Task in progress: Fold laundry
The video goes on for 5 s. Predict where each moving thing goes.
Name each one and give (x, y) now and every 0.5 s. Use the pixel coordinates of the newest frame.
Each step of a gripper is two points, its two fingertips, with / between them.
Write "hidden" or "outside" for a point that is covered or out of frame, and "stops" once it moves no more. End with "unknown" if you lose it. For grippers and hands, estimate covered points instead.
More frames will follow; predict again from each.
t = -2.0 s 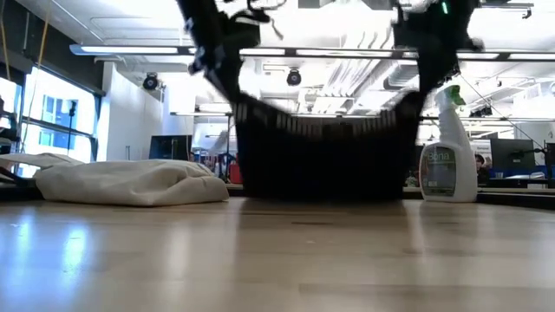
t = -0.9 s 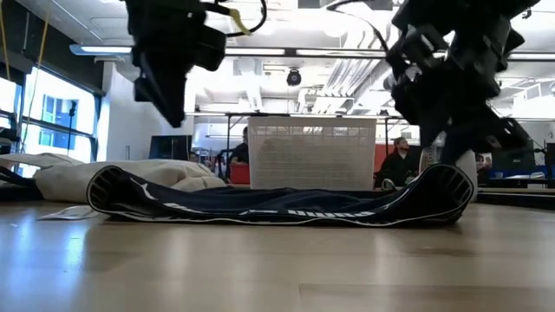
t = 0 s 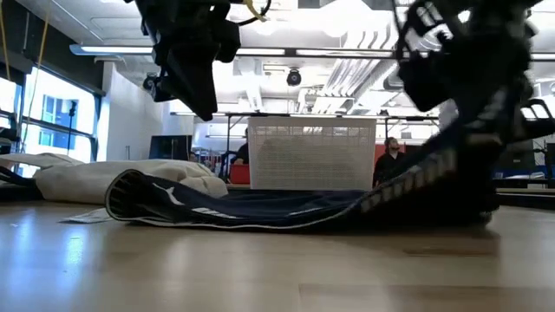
navy Puma boxer briefs: (325, 196) (338, 202) (350, 208) (365, 213) (392, 213) (412, 215) stops
robot's left gripper: (210, 120)/(213, 114) (230, 118)/(234, 112) (205, 215)/(206, 213) (247, 156)/(247, 156) (234, 194)/(233, 193) (267, 140)/(266, 140) (259, 113)/(258, 113) (328, 67)/(332, 62) (317, 198)/(349, 162) (398, 207)/(416, 173) (382, 163)/(384, 162)
robot's right gripper: (467, 127)/(468, 128) (521, 117)/(542, 151) (462, 212)/(469, 215) (521, 143)/(524, 146) (491, 216)/(491, 216) outside (455, 181)/(455, 181) (493, 185)/(493, 185) (509, 184)/(509, 184) (532, 186)/(532, 186) (541, 178)/(541, 178)

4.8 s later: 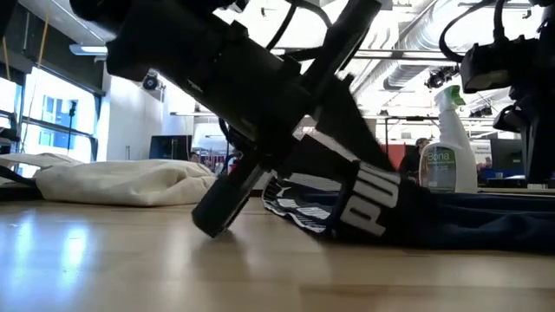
navy Puma boxer briefs: (416, 216) (414, 211) (410, 207) (401, 199) (392, 192) (373, 217) (356, 243) (356, 243) (356, 243) (359, 240) (357, 235)
robot's left gripper: (394, 200)/(400, 191) (367, 144)/(367, 144) (309, 170)/(309, 170) (228, 183)/(228, 183) (239, 155)/(239, 155) (161, 155)/(186, 141) (148, 43)/(185, 23) (238, 164)/(263, 161) (253, 190)/(270, 185) (267, 202)/(268, 202) (261, 198)/(261, 198)
robot's right gripper: (534, 181)/(534, 181) outside outside outside outside outside outside/(551, 103) (532, 85)/(521, 104) (496, 108)/(497, 123) (447, 149)/(454, 156) (445, 196)/(455, 198)

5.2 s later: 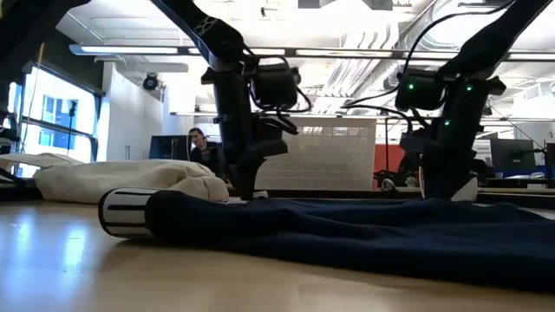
navy Puma boxer briefs: (356, 232) (360, 224) (361, 224) (364, 218) (364, 218) (364, 218) (362, 220) (360, 221) (403, 217) (403, 217) (408, 219)
robot's left gripper: (246, 202)/(246, 202) (243, 184)/(246, 184) (251, 170)/(256, 170) (240, 183)/(244, 184) (240, 144)/(242, 142) (202, 164)/(205, 158) (198, 183)/(203, 179) (182, 225)/(184, 224) (212, 166)/(212, 161) (277, 151)/(260, 141) (208, 224)/(204, 225)
robot's right gripper: (427, 206)/(435, 207) (398, 168)/(404, 171) (413, 204)/(420, 207) (400, 176)/(405, 178) (459, 157)/(456, 167) (513, 136)/(498, 151) outside outside outside outside outside

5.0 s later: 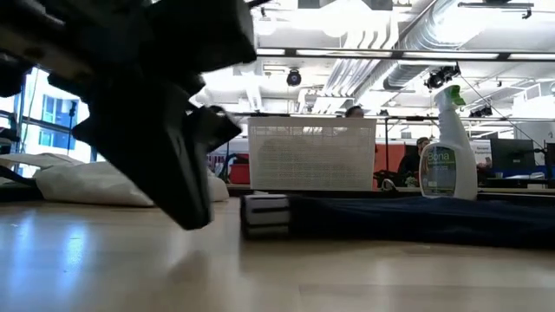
navy Puma boxer briefs: (408, 219) (410, 220) (412, 221) (409, 184) (403, 121) (379, 138) (373, 164) (375, 179) (372, 186) (365, 193) (366, 199)
robot's left gripper: (208, 224)/(204, 225) (258, 69)/(252, 58) (328, 220)/(323, 227) (271, 212)/(271, 213) (238, 32)/(238, 32) (206, 108)/(206, 108) (238, 128)/(238, 128) (251, 168)/(251, 168) (254, 161)/(254, 161) (243, 186)/(244, 186) (267, 138)/(269, 132)
robot's right gripper: outside outside outside outside outside (442, 98)/(442, 98) (451, 72)/(451, 72) (419, 149)/(419, 149) (411, 130)/(411, 130) (410, 163)/(410, 163) (398, 148)/(403, 149)

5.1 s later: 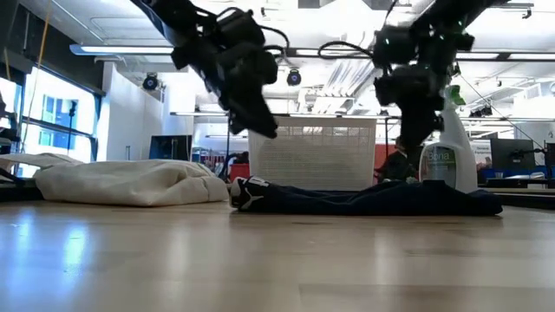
navy Puma boxer briefs: (366, 199) (380, 202) (416, 204) (416, 204) (415, 201) (410, 193) (408, 188) (408, 188) (374, 149) (327, 120) (323, 148)
robot's left gripper: (275, 135)/(276, 128) (248, 202)/(248, 201) (254, 137)/(255, 133) (222, 140)/(224, 135) (223, 138)/(225, 134) (288, 143)/(293, 133) (316, 183)/(328, 173) (313, 204)/(320, 202) (301, 134)/(301, 134) (283, 42)/(283, 42) (252, 111)/(252, 111)
robot's right gripper: (402, 146)/(406, 153) (493, 214)/(493, 219) (411, 146)/(411, 152) (326, 164)/(330, 174) (314, 198)/(314, 201) (335, 153)/(335, 154) (337, 140)/(337, 140) (341, 141)/(341, 142) (347, 106)/(347, 106) (337, 34)/(338, 34) (350, 107)/(350, 108)

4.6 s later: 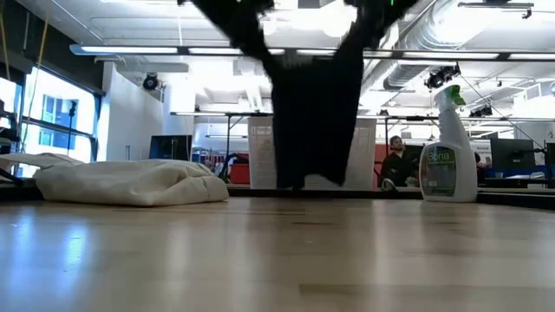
navy Puma boxer briefs: (317, 117) (325, 156) (332, 191) (339, 196) (339, 196) (323, 199) (314, 200) (314, 200) (315, 200) (321, 199) (332, 190)
robot's left gripper: (279, 66)/(279, 66) (256, 112)/(256, 112) (263, 177)/(263, 176) (244, 145)/(243, 140) (288, 160)/(287, 155) (236, 184)/(236, 184) (242, 108)/(242, 108) (252, 138)/(256, 134) (248, 207)/(267, 194) (290, 198)/(294, 194) (306, 160)/(306, 159)
robot's right gripper: (335, 56)/(335, 56) (347, 110)/(347, 110) (350, 167)/(350, 167) (347, 144)/(353, 155) (400, 165)/(395, 182) (427, 180)/(423, 186) (371, 129)/(362, 145) (355, 140)/(376, 158) (373, 169)/(400, 185) (367, 125)/(379, 147) (371, 143)/(376, 157)

